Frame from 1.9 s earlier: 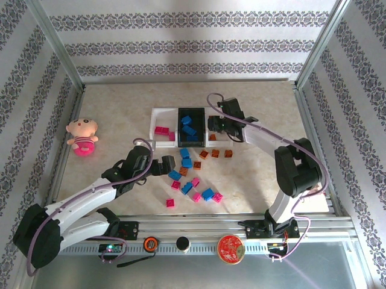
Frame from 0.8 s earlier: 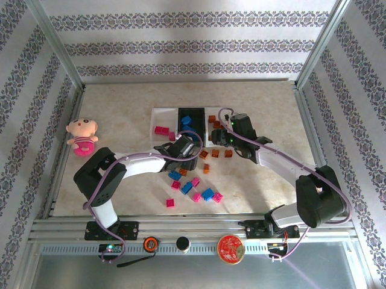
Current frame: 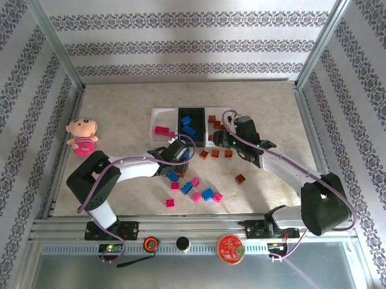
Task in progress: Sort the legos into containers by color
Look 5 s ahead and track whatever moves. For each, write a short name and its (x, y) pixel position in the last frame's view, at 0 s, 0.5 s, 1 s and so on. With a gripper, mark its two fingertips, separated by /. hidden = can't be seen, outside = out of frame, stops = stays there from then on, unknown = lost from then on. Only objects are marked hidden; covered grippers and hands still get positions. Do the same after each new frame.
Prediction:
orange lego brick: (240, 179) (240, 179) (240, 179) (240, 179) (240, 179) hidden hidden hidden (215, 131) stops
robot's left gripper: (172, 161)/(184, 164) (171, 159)/(179, 161) (185, 122)/(193, 123) (188, 114)/(202, 115) (173, 138)/(191, 136) (170, 147)/(187, 145) (169, 148)/(186, 146) (166, 150)/(183, 148) (158, 158)/(176, 156) (155, 167)/(172, 166) (163, 183)/(179, 186)
robot's right gripper: (216, 136)/(228, 136) (218, 140)/(230, 140) (222, 145)/(234, 146) (225, 154)/(237, 155) (231, 165)/(244, 167) (235, 179)/(249, 181) (232, 179)/(242, 179) (221, 153)/(229, 153) (213, 128)/(222, 128) (209, 128)/(222, 128) (210, 142)/(222, 142)

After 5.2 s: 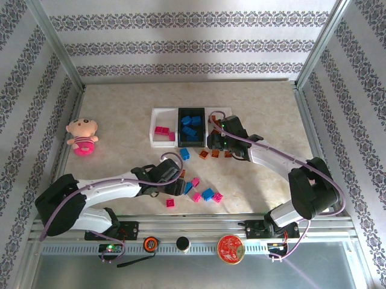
blue lego brick: (207, 194) (207, 194) (207, 194) (207, 194) (207, 194) (207, 194) (207, 194) hidden hidden hidden (205, 178)
robot's left gripper: (165, 183)/(181, 187) (167, 183)/(176, 186) (164, 184)/(174, 187) (163, 174)/(169, 175) (163, 132)/(169, 131) (162, 122)/(171, 121) (158, 128)/(174, 124) (149, 147)/(166, 144) (146, 152)/(163, 149) stops
robot's right gripper: (210, 141)/(222, 141) (211, 141)/(223, 141) (211, 142)/(223, 142) (213, 141)/(225, 142) (215, 146)/(227, 146) (209, 162)/(220, 160) (197, 187)/(207, 180) (191, 205)/(199, 196) (192, 207)/(201, 198) (194, 201)/(203, 191) (195, 200)/(200, 194)

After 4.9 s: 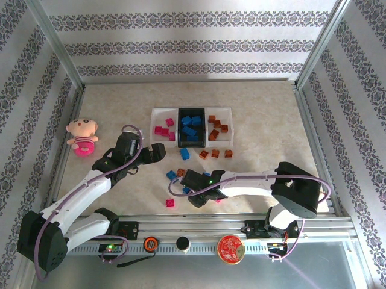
pink lego brick: (170, 203) (170, 203) (170, 203) (170, 203) hidden hidden hidden hidden hidden (166, 129) (166, 129)
robot's left gripper: (145, 153)/(163, 149) (140, 153)/(159, 150) (134, 160)/(153, 156) (148, 175)/(166, 174) (164, 194)/(180, 201) (166, 201)/(176, 206) (165, 194)/(172, 196) (159, 140)/(166, 140) (161, 120)/(169, 119) (158, 121)/(175, 118) (158, 143)/(177, 141)
robot's right gripper: (194, 200)/(200, 193) (187, 171)/(192, 167) (162, 133)/(167, 131) (156, 124)/(168, 122) (174, 138)/(185, 135) (189, 138)/(201, 136) (198, 140)/(210, 139) (206, 147)/(218, 146) (208, 165)/(219, 162) (212, 191)/(224, 187) (212, 200)/(224, 196)

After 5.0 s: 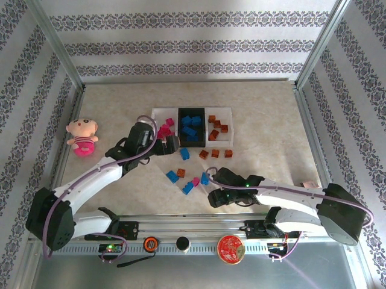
robot's left gripper: (158, 143)/(177, 141) (150, 151)/(169, 149) (139, 160)/(159, 157) (138, 165)/(158, 162) (144, 171)/(163, 169) (161, 173)/(178, 177) (163, 172)/(180, 179) (166, 173)/(181, 180) (167, 174)/(176, 178) (175, 144)/(185, 147) (186, 128)/(196, 129)
robot's right gripper: (212, 200)/(224, 196) (214, 198)/(221, 195) (186, 156)/(193, 153) (164, 128)/(170, 126) (158, 120)/(168, 117) (174, 133)/(184, 130) (182, 134)/(192, 131) (187, 133)/(198, 130) (189, 134)/(200, 131) (203, 137)/(214, 136) (216, 152)/(228, 150)

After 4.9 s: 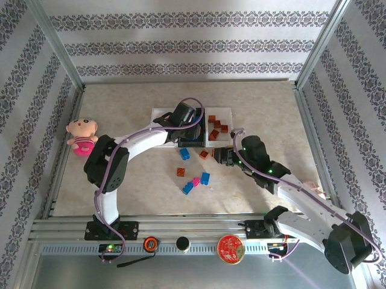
blue lego brick: (205, 178) hidden hidden hidden hidden hidden hidden (187, 124) stops
robot's left gripper: (185, 129)/(195, 130) (187, 122)/(201, 124) (168, 141)/(187, 142) (157, 156)/(176, 156) (156, 157)/(174, 157) (154, 158)/(173, 157) (154, 160)/(173, 160) (155, 166)/(174, 166) (165, 175)/(182, 179) (177, 184)/(190, 193) (184, 189)/(189, 193)
robot's right gripper: (215, 149)/(226, 148) (215, 161)/(227, 160) (203, 174)/(215, 171) (199, 172)/(212, 171) (201, 175)/(210, 175) (212, 172)/(219, 171) (194, 132)/(199, 131) (185, 119)/(193, 117) (189, 123)/(202, 122) (202, 143)/(214, 142) (206, 145)/(218, 144)

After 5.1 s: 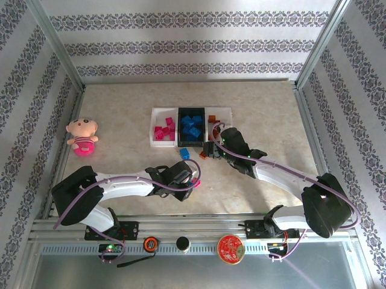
blue lego brick: (188, 188) (184, 163) hidden hidden hidden (198, 126) (198, 126) (198, 126) hidden hidden hidden
pink lego brick: (195, 182) (195, 182) (195, 182) (195, 182) (195, 182) hidden hidden hidden hidden hidden (158, 126)
robot's left gripper: (184, 189)/(188, 192) (179, 169)/(183, 171) (189, 128)/(193, 129) (191, 116)/(198, 117) (181, 117)/(198, 118) (155, 139)/(175, 140) (142, 152)/(162, 152) (138, 161)/(158, 159) (140, 164)/(160, 162) (141, 166)/(160, 165) (151, 170)/(169, 170)
robot's right gripper: (206, 146)/(219, 145) (209, 149)/(221, 149) (212, 153)/(224, 152) (211, 156)/(224, 155) (197, 176)/(209, 171) (191, 184)/(202, 177) (192, 185)/(198, 181) (176, 158)/(180, 156) (161, 127)/(166, 126) (158, 123)/(168, 121) (169, 128)/(180, 125)

